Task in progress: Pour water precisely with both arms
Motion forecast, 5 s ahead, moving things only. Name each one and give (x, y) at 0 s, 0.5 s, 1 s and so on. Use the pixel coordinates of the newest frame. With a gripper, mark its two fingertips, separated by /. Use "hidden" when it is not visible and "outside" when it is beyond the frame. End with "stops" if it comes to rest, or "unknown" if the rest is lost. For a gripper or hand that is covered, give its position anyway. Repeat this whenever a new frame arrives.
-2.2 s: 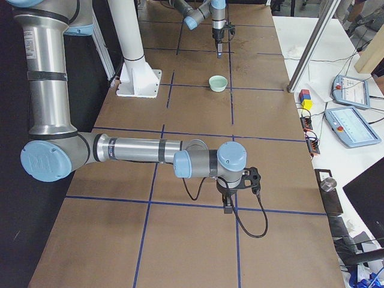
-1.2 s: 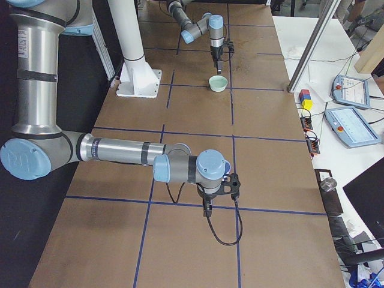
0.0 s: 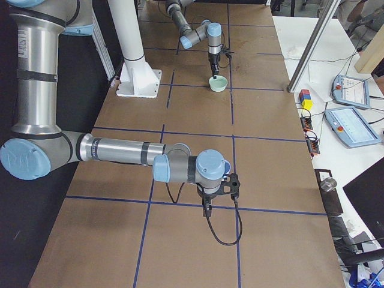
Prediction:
light green bowl: (218, 83) (220, 76) (222, 68) (225, 60) (221, 47) (217, 32) (216, 30) (216, 31) (217, 32) (216, 34) (215, 36)
robot's left gripper: (215, 76)/(216, 78) (216, 77)/(216, 77) (219, 73)/(219, 73) (223, 57)/(223, 58) (225, 39)/(225, 39) (219, 25)/(219, 26) (214, 23)/(214, 23) (216, 24)/(216, 24) (217, 26)/(217, 26) (216, 28)/(216, 28) (216, 29)/(216, 29)

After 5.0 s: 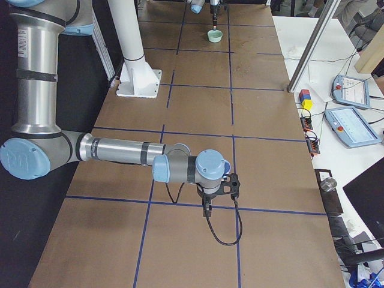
robot's left gripper: (216, 28)/(216, 29) (216, 28)/(216, 29) (217, 22)/(216, 25) (220, 7)/(218, 12) outside outside stops

